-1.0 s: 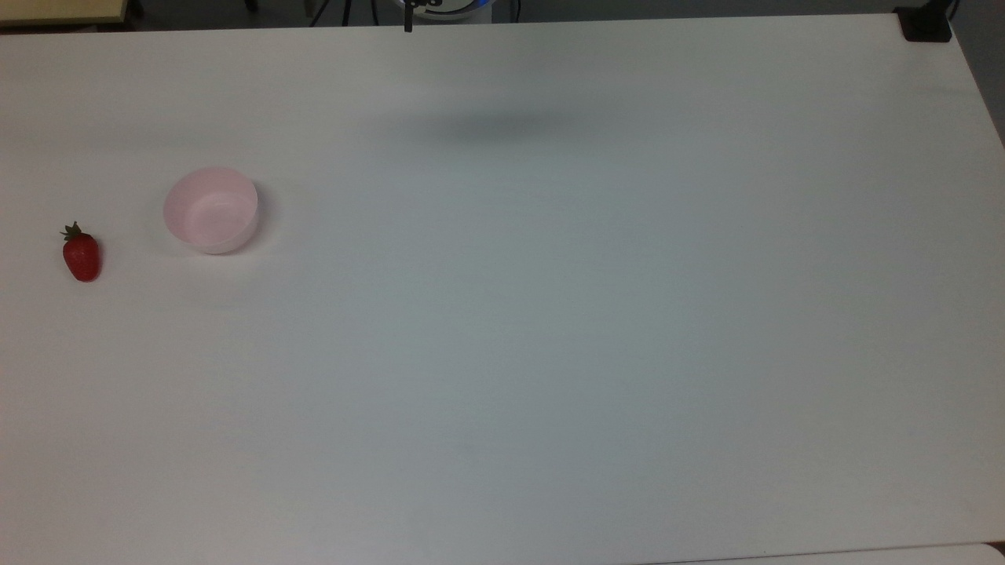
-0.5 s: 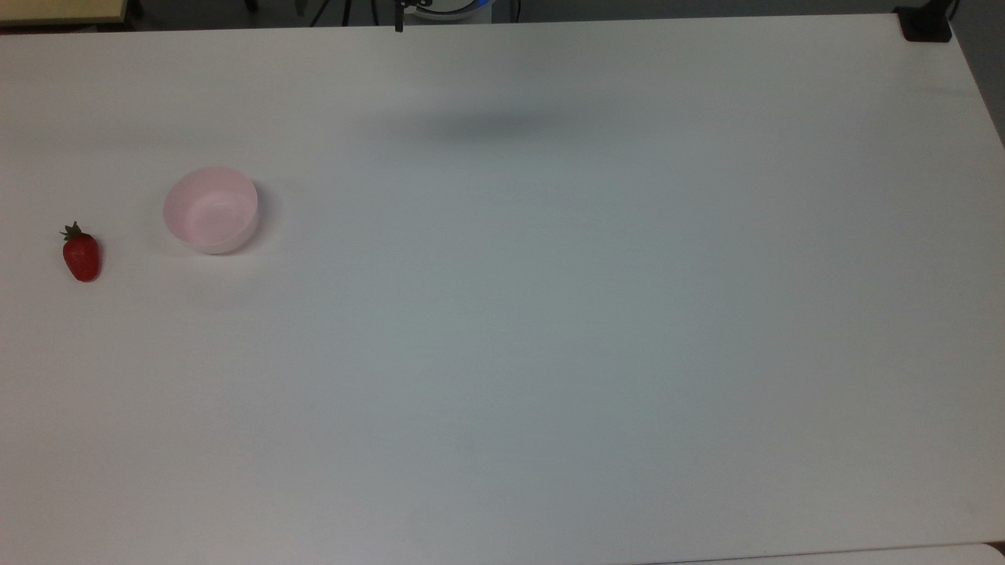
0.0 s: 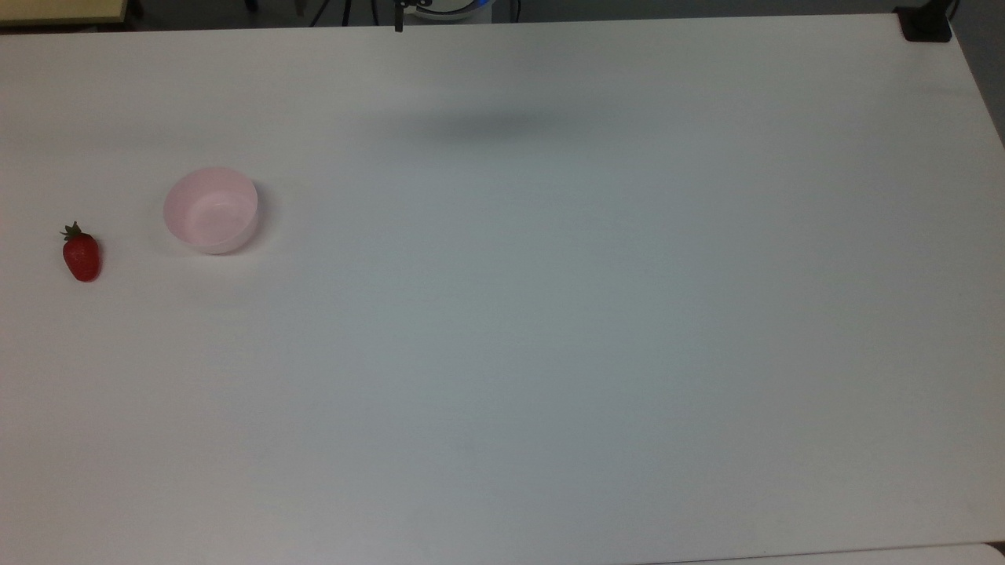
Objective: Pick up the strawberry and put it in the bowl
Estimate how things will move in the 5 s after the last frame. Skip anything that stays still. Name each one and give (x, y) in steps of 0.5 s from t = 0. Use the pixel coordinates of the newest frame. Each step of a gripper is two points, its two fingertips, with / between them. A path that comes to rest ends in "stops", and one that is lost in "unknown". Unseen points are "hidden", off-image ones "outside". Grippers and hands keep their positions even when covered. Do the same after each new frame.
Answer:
red strawberry: (82, 254) (82, 254) (82, 254) (82, 254) (82, 254) (82, 254) (82, 254) (80, 261) (74, 232) (115, 209) (172, 203)
gripper: (298, 2)/(386, 12) (235, 33)/(323, 35) (134, 120)/(216, 121) (71, 176)/(149, 176) (48, 214)/(122, 219) (56, 243)/(116, 248) (66, 252)/(111, 258) (75, 260)/(108, 264) (66, 232)/(102, 236) (107, 203)/(143, 205) (163, 206)/(198, 205)

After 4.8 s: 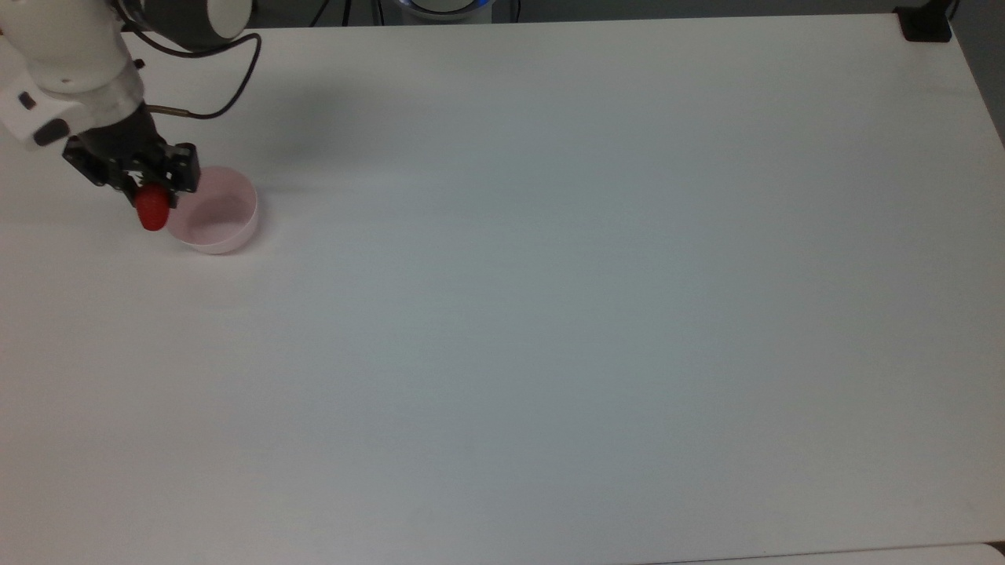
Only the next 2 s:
red strawberry: (151, 202) (208, 205) (217, 214) (225, 222) (225, 223)
gripper: (140, 200)/(175, 201) (193, 197)/(228, 194) (182, 146)/(256, 139) (269, 99)/(350, 95) outside/(383, 1)

